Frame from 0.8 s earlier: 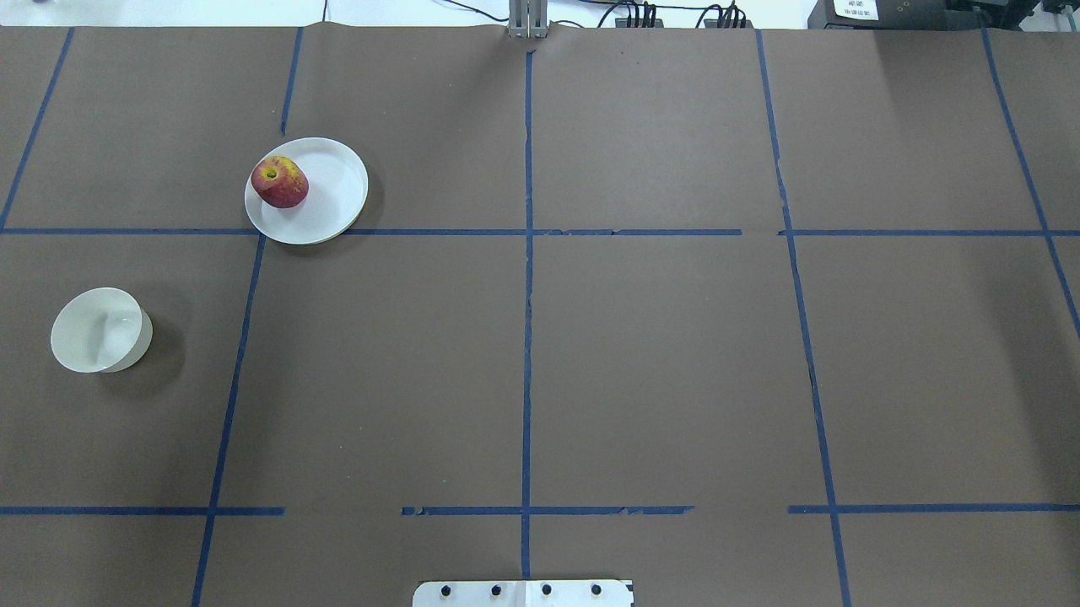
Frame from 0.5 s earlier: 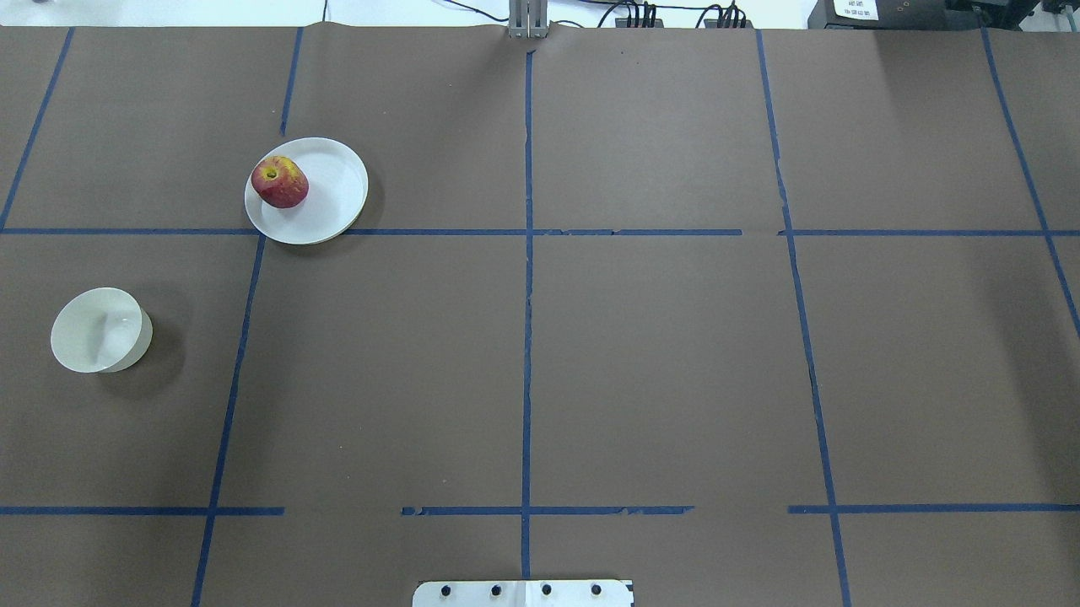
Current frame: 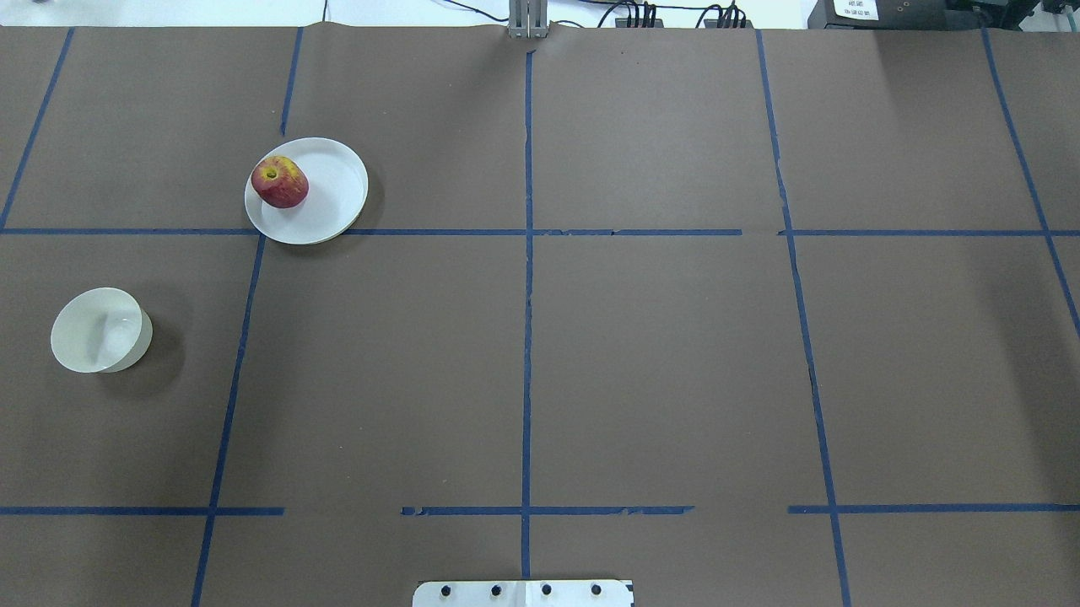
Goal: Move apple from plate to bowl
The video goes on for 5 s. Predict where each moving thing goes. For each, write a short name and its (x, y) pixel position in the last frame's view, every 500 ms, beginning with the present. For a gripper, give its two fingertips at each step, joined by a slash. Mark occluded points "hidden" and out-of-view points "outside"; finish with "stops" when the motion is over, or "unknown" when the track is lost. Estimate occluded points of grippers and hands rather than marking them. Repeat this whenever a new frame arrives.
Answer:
red-yellow apple: (280, 182) (280, 182) (280, 182) (280, 182) (280, 182) (280, 182) (280, 182) (280, 182) (239, 149) (122, 211) (47, 266)
robot's left gripper: outside outside (47, 164)/(117, 163) (196, 161)/(257, 156) (236, 171)/(294, 167) (244, 179)/(301, 174) (250, 186)/(305, 182) (260, 192)/(304, 188) (226, 158)/(269, 153) (103, 208)/(153, 210) (15, 278)/(66, 279)

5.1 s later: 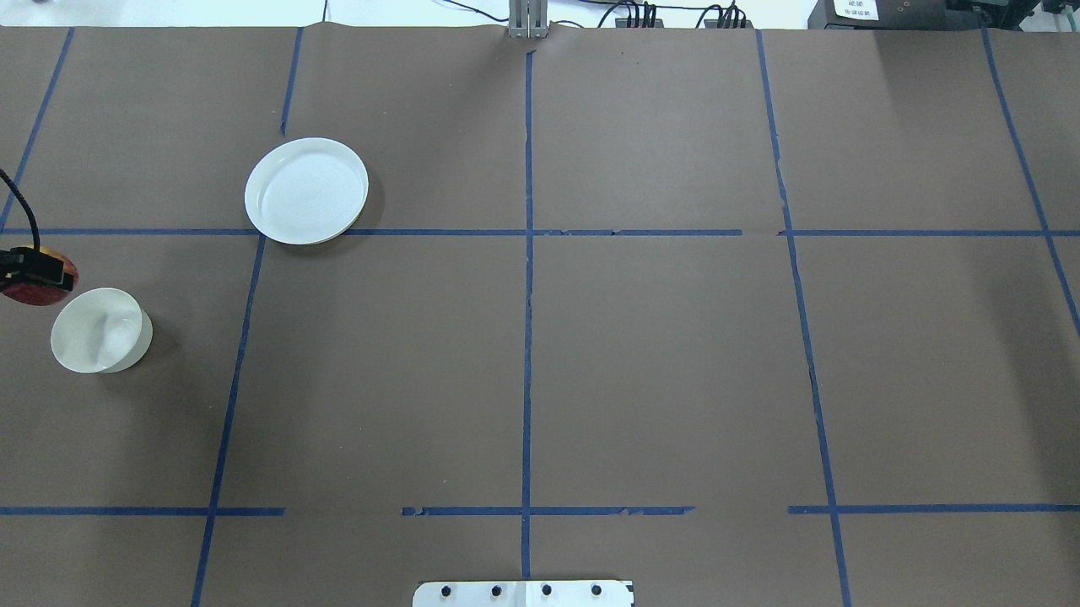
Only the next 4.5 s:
red-yellow apple: (39, 277) (72, 303) (91, 322) (101, 334) stops
robot's left gripper: (17, 285)/(68, 283) (53, 312)/(102, 307) (69, 331)/(118, 326) (68, 334)/(121, 329) (60, 331)/(124, 325) outside/(45, 297) outside outside stops

